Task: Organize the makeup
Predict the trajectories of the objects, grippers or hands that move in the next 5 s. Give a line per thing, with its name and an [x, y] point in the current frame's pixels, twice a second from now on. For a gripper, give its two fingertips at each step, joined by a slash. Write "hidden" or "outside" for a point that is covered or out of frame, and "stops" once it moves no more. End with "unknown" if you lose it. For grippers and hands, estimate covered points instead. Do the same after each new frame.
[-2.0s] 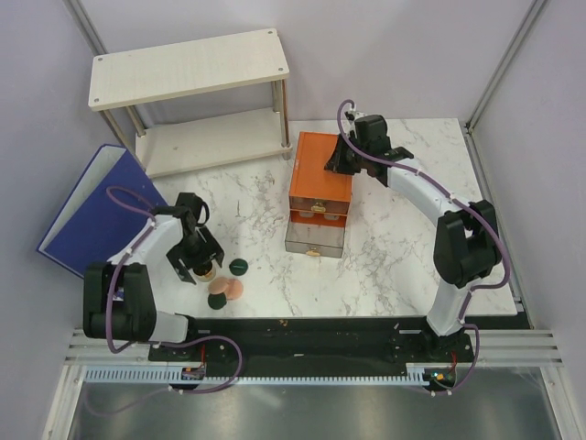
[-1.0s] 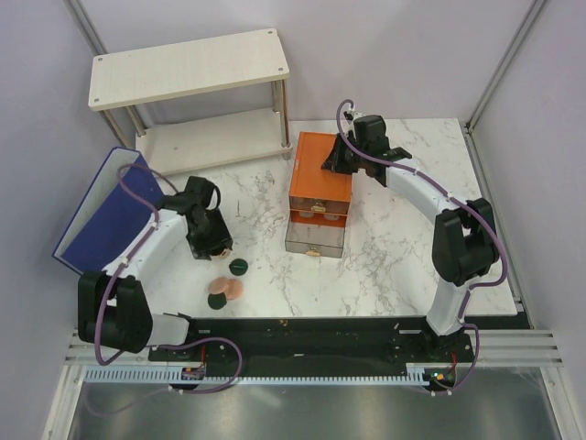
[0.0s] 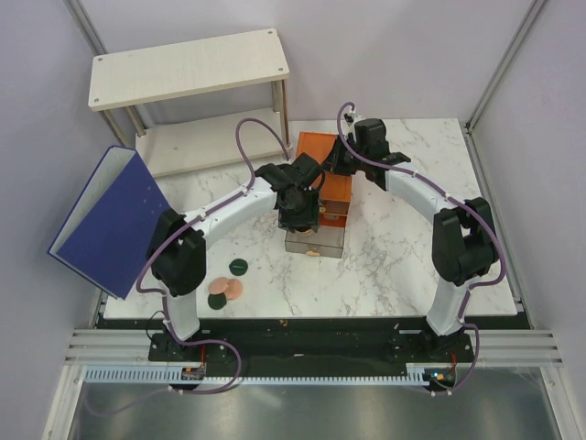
dark green round puff: [238, 267] [238, 267] [238, 267] [238, 267] [238, 267] [238, 266] [241, 257] hidden [328, 224] [309, 214] [309, 214]
left gripper: [292, 231]/[315, 230] [292, 235]/[317, 234] [283, 233]/[310, 231] [248, 245]/[274, 240] [227, 272]/[250, 264] [233, 273]/[244, 269] [244, 260]/[250, 258] [300, 222]/[307, 220] [301, 229]/[321, 224] [252, 253]/[272, 247] [216, 290]/[232, 277]

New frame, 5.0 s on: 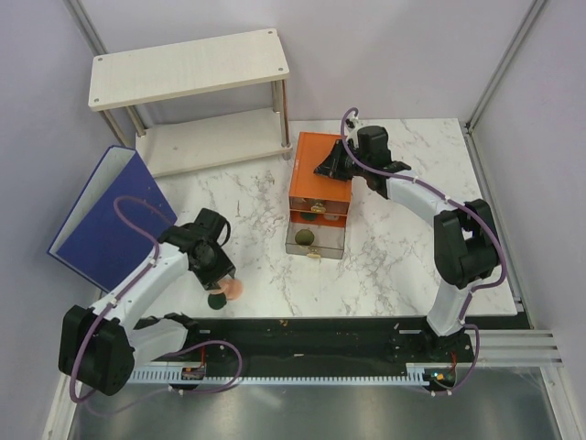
peach round puff: [219, 285] [220, 287] [220, 282] [249, 237] [301, 225] [329, 238] stops
peach round puff: [233, 289] [233, 289] [233, 283] [236, 279] [237, 278] [237, 278] [237, 278] [238, 277] [244, 267] [268, 240] [312, 221]
dark green round puff: [217, 301] [216, 301] [218, 294] [221, 290] [222, 289] [222, 289] [222, 289] [223, 288] [226, 286] stops
left gripper: [216, 290]/[233, 277] [215, 293]/[229, 283] [219, 287]/[226, 282] [245, 244]/[253, 240] [294, 230]/[303, 226] [290, 237]/[309, 232] [249, 259]/[265, 253] [230, 282]/[245, 275] [238, 272]/[249, 267] [261, 246]/[269, 242] [293, 229]/[303, 225]

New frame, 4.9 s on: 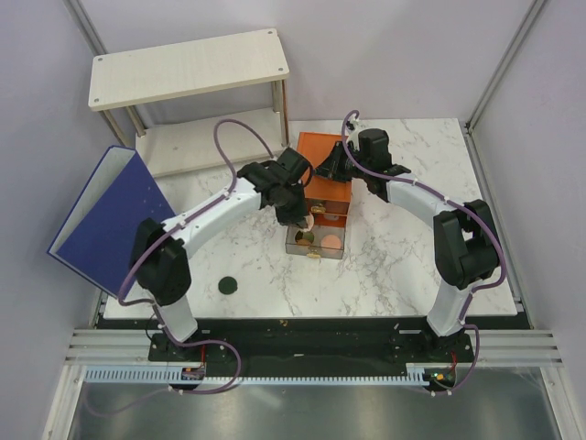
peach round puff: [307, 221] [324, 222] [331, 223] stops
dark green round puff: [228, 285] [228, 285] [228, 285] [228, 285] [229, 285] [236, 277] [284, 248] [318, 237] [329, 243] stops
left gripper: [299, 226]/[307, 223] [278, 236]/[293, 230] [242, 266]/[259, 255] [219, 291]/[233, 279] [224, 291]/[235, 283] [232, 281]/[239, 276] [275, 247]/[286, 241] [296, 229]/[311, 221] [294, 235]/[308, 225] [300, 256]/[305, 239] [309, 255]/[309, 236]

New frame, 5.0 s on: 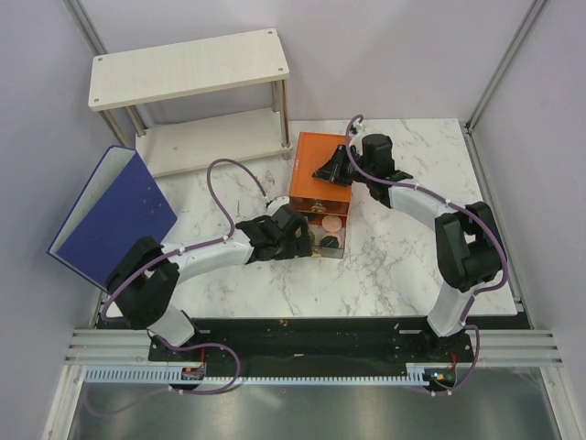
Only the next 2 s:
peach round puff: [331, 242] [331, 229] hidden hidden hidden
dark green round puff: [329, 243] [330, 231] hidden hidden hidden
clear drawer with gold handle: [315, 235] [317, 226] [318, 215] stops
left gripper: [309, 256]/[309, 236] [309, 245]/[309, 227] [315, 231]/[311, 212] [306, 230]/[298, 199] [286, 208]/[248, 199]

